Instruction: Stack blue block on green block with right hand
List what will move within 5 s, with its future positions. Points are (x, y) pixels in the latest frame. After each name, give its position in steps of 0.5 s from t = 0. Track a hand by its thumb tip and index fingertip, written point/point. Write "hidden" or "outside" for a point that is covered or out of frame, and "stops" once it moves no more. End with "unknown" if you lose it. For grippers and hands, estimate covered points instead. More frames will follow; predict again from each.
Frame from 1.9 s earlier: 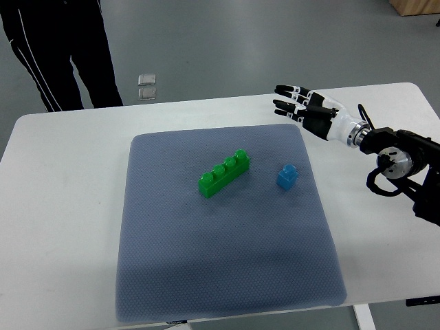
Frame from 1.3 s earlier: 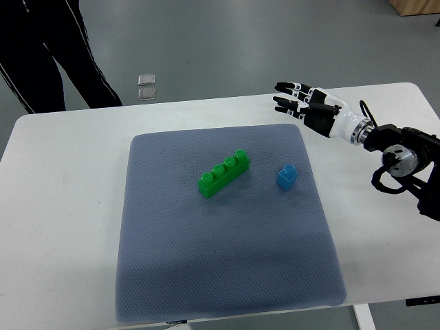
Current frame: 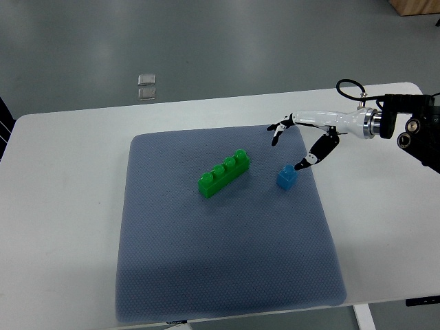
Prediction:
blue block: (287, 177) (287, 177) (287, 177) (287, 177) (287, 177) (287, 177) (288, 177) (287, 176) (255, 150) (231, 147) (227, 152)
white and black robot hand: (296, 168)/(273, 144) (302, 186)/(278, 166) (298, 184)/(276, 168) (293, 182)/(273, 170) (291, 181)/(273, 172) (291, 181)/(274, 173) (291, 181)/(275, 174) (290, 179)/(275, 172) (259, 155)/(243, 146) (235, 152)/(219, 144) (231, 156)/(213, 149)

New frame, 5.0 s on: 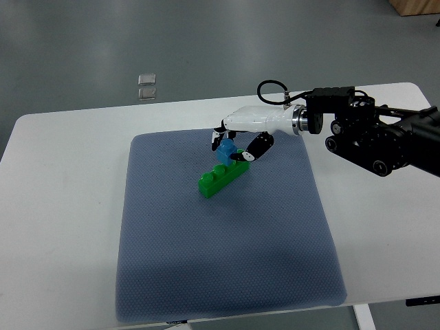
blue block: (227, 152) (233, 153) (231, 156) stops
white and black robot hand: (231, 156)/(213, 149) (237, 157)/(221, 151) (235, 160)/(219, 154) (234, 163)/(218, 157) (233, 165)/(217, 159) (234, 166)/(218, 159) (237, 166)/(219, 160) (239, 167)/(218, 157) (238, 169)/(213, 153) (234, 143)/(215, 117) (258, 115)/(254, 90)

